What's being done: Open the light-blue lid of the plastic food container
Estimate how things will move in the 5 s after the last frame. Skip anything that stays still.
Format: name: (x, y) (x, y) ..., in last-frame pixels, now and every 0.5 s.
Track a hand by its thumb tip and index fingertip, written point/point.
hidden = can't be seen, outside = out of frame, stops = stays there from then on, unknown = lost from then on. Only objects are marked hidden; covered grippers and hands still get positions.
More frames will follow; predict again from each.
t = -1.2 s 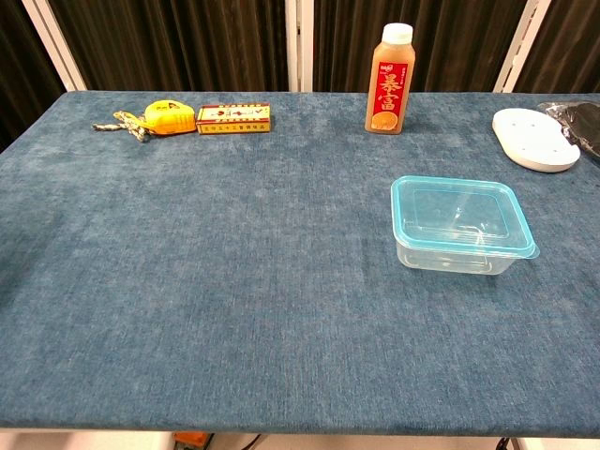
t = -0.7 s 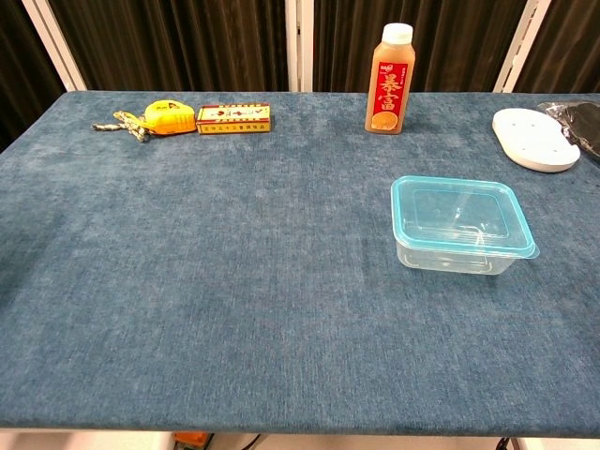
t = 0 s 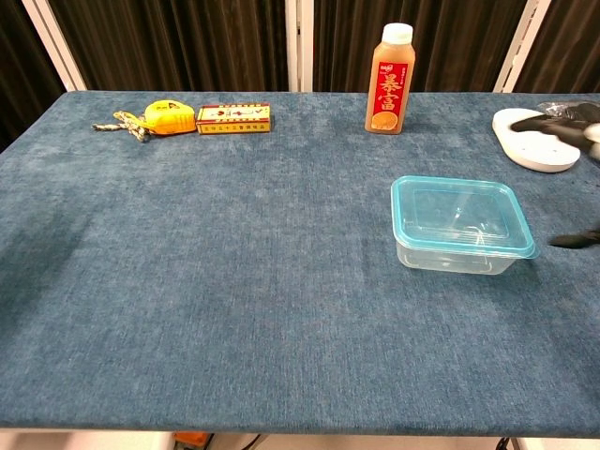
clear plastic food container: (458, 230) (346, 202) (325, 195) (326, 192) (325, 193) (322, 199) (326, 195) (322, 185) (326, 197) (337, 201) (337, 201)
light-blue plastic lid: (460, 216) (348, 188) (327, 181) (329, 178) (327, 179) (321, 186) (325, 181) (322, 171) (327, 184) (338, 188) (338, 188)
left robot hand: outside outside outside (211, 229)/(291, 153) (257, 208)/(335, 141) (265, 204)/(347, 145) (281, 208)/(363, 156) (285, 205)/(346, 143) (295, 224)/(341, 153) (309, 227)/(352, 155) (310, 227)/(352, 155)
right robot hand: (550, 242)/(512, 127) (406, 219)/(354, 116) outside outside outside outside outside (563, 218)/(531, 74) (398, 237)/(369, 95) (368, 243)/(349, 102) (358, 242)/(336, 107)

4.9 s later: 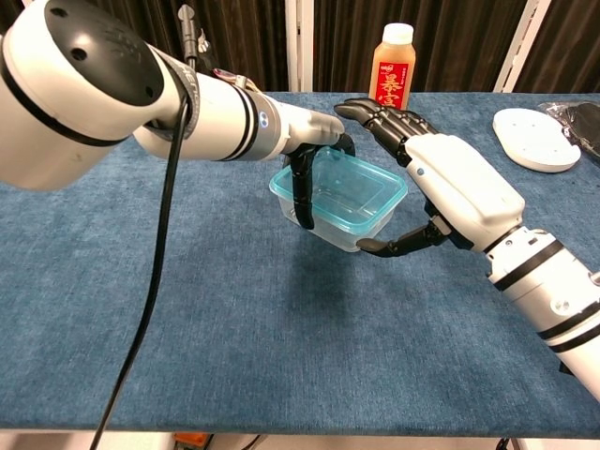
clear plastic food container: (337, 201) (337, 201) (337, 201) (337, 200) (336, 200) (338, 200) (345, 201) (357, 201) (379, 207) stops
light-blue plastic lid: (338, 188) (337, 188) (337, 187) (338, 184) (337, 182) (340, 177) (349, 166) (354, 163) (357, 142) (446, 98) (539, 139)
left robot hand: (310, 227)/(352, 155) (309, 228)/(351, 155) (308, 229)/(351, 155) (309, 228)/(351, 155) (307, 228)/(350, 154) (306, 229)/(351, 154) (306, 233)/(355, 154) (298, 226)/(342, 147) (256, 216)/(303, 143) (211, 186)/(255, 109) (155, 180)/(198, 96)
right robot hand: (358, 244)/(336, 109) (356, 236)/(336, 100) (356, 228)/(338, 86) (357, 221)/(343, 81) (356, 215)/(340, 91) (360, 202)/(342, 114) (372, 181)/(352, 148) (382, 169)/(369, 157) (405, 101)/(378, 116) (473, 67)/(461, 28) (558, 83)/(541, 77)

